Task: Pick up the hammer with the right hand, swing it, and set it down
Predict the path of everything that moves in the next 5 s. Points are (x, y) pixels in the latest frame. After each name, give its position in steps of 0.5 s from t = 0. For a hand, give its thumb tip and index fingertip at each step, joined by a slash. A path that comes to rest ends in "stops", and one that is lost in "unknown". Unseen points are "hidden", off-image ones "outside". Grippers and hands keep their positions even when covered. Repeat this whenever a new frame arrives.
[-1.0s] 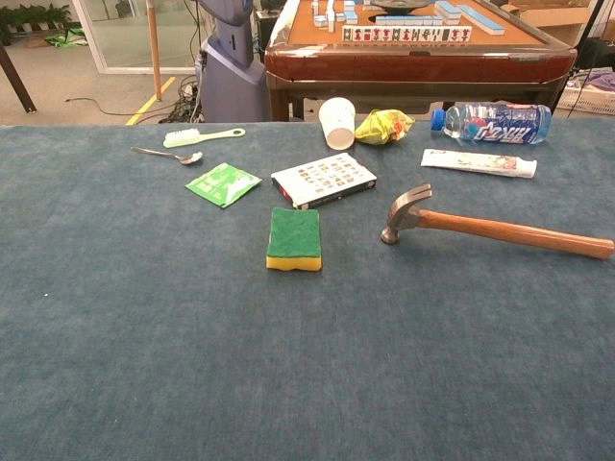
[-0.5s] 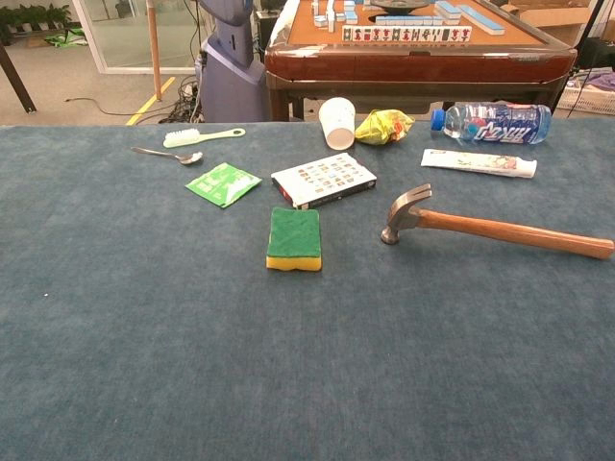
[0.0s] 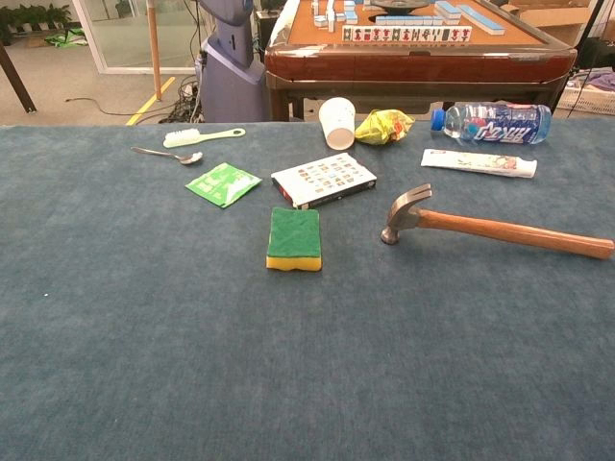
wooden-handled claw hammer: (487, 228) (487, 228) (487, 228) (487, 228) (487, 228) (487, 228) (487, 228) (488, 228) (490, 227) (489, 212) (484, 201)
right robot hand: outside (591, 189)/(581, 158) (522, 204)/(517, 185) (478, 222)/(470, 202) (469, 239)/(461, 219) (463, 238)/(457, 224) (462, 236)/(454, 228) (466, 233)/(451, 233) (468, 231)/(452, 235) (463, 221)/(446, 225) (456, 211)/(439, 216)

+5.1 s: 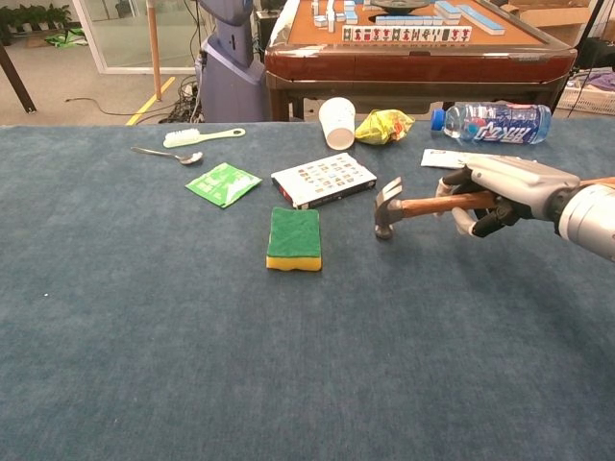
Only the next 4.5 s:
wooden-handled claw hammer: (482, 200) (462, 184) (430, 162) (379, 187) (377, 184) (388, 169) (388, 193) (425, 154) (479, 195) (483, 220)
right robot hand: (455, 209)/(437, 214) (439, 191)/(420, 198) (410, 169)/(390, 178) (362, 195)/(344, 204) (360, 191)/(341, 200) (371, 177)/(351, 185) (372, 202)/(355, 211) (407, 162)/(386, 170) (457, 201)/(437, 209) (461, 227)/(442, 232)

